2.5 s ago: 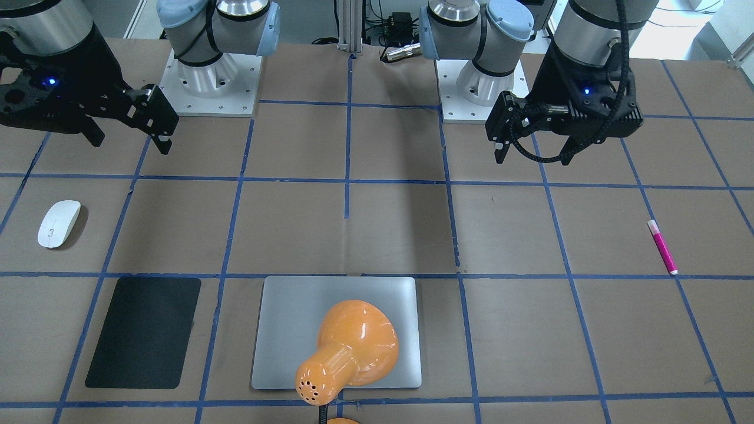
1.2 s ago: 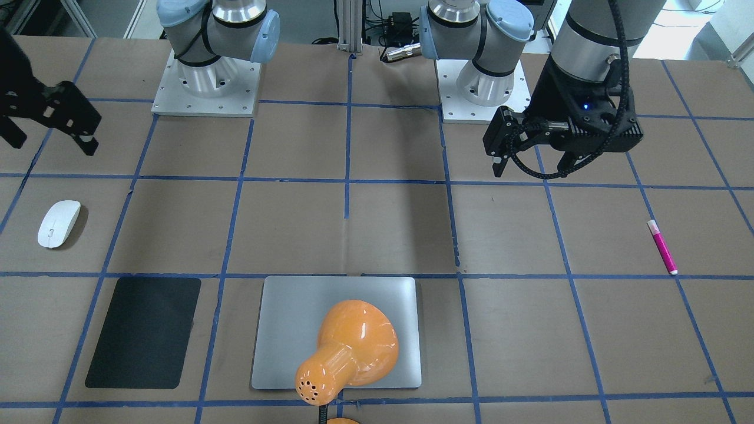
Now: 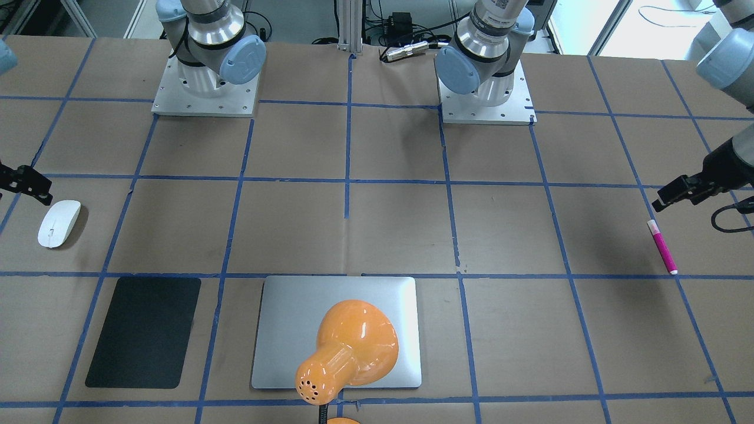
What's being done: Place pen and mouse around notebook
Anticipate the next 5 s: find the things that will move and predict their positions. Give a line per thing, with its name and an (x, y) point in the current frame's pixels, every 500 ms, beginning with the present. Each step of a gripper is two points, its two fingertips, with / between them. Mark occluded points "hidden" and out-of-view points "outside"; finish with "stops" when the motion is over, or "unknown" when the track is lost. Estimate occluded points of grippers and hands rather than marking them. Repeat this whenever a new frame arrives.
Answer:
white computer mouse: (59, 224) (59, 224) (59, 224) (51, 225) (41, 227) (68, 279) (94, 321) (111, 324) (127, 327) (139, 328) (141, 328)
pink pen: (662, 246) (662, 246) (662, 246) (662, 246) (662, 246) (669, 246) (655, 240) (584, 217) (514, 194) (455, 181) (426, 193)
robot's left gripper: (688, 202)/(654, 208) (670, 223)/(642, 231) (668, 228)/(644, 235) (671, 232)/(646, 240) (670, 236)/(652, 242) (661, 237)/(655, 239) (658, 230)/(653, 232) (619, 207)/(614, 211) (543, 187)/(539, 192) (426, 170)/(424, 176) (384, 182)/(382, 189)
robot's right gripper: (48, 202)/(1, 200) (70, 220)/(28, 220) (76, 223)/(37, 223) (78, 223)/(48, 223) (64, 224)/(36, 224) (82, 273)/(48, 276) (132, 327)/(98, 332) (165, 324)/(134, 328) (162, 325)/(131, 327) (160, 323)/(130, 324) (161, 311)/(114, 311)

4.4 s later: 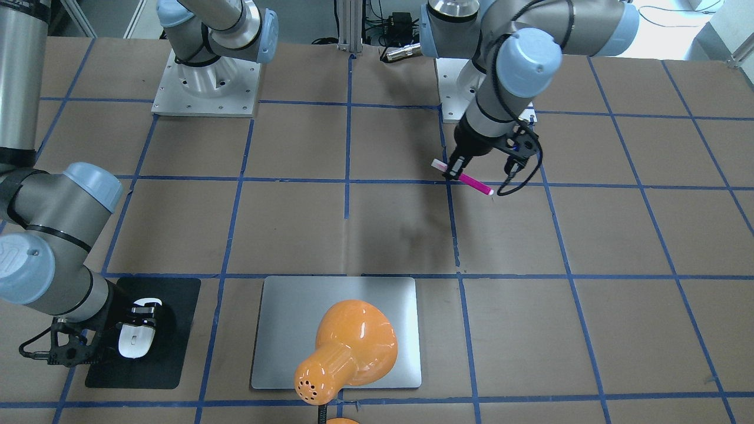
pink pen: (463, 178) (434, 189) (404, 201) (382, 210) (377, 213) (368, 217) (359, 220) (354, 224) stops
robot's left gripper: (453, 171)/(450, 177) (390, 178)/(389, 184) (376, 193)/(375, 200) (369, 207)/(368, 214) (366, 209)/(365, 215) (358, 213)/(358, 219) (343, 218)/(343, 224) (343, 220)/(342, 227) (342, 213)/(341, 234) (361, 215)/(354, 237) (426, 216)/(405, 242)
robot's right gripper: (160, 324)/(130, 325) (162, 317)/(121, 318) (157, 265)/(107, 266) (179, 198)/(123, 198) (192, 153)/(133, 151) (193, 149)/(131, 145) (180, 167)/(114, 163) (166, 174)/(100, 169) stops

